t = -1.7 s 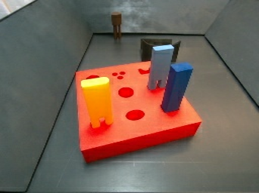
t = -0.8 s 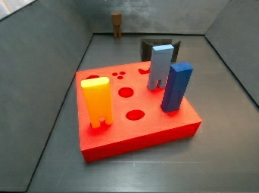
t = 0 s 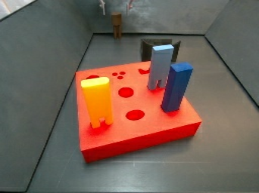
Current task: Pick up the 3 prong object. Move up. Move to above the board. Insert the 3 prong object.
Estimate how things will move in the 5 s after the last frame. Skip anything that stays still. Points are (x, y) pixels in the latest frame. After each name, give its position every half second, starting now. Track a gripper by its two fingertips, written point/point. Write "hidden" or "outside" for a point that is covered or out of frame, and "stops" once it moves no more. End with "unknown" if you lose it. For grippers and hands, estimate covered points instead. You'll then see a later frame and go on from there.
brown three-prong peg: (117, 25) (117, 24) (117, 23) (118, 17) (119, 9) (120, 0) (121, 0) hidden hidden hidden (120, 0)
gripper: (128, 16)/(108, 15) (123, 18)/(114, 18) (123, 17)/(114, 17) (122, 18)/(113, 17) (122, 7)/(113, 7) outside outside outside outside outside outside

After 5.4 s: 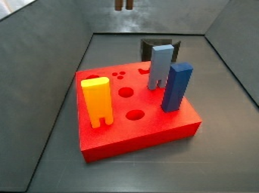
brown three-prong peg: (123, 0) (121, 0) (116, 18) (113, 43) (113, 54) (114, 54) (115, 53) (116, 53) (119, 55) stops
gripper: outside outside (127, 5)/(107, 5) (126, 37)/(110, 34) (125, 49)/(111, 44) (124, 50)/(114, 43) (132, 50)/(122, 43) (126, 49)/(119, 42) (129, 51)/(122, 44) (129, 51)/(122, 44) (131, 50)/(122, 44)

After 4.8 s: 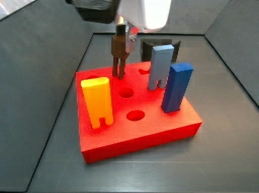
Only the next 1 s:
gripper: (131, 51)/(123, 44) (132, 50)/(123, 44) (131, 56)/(124, 49)

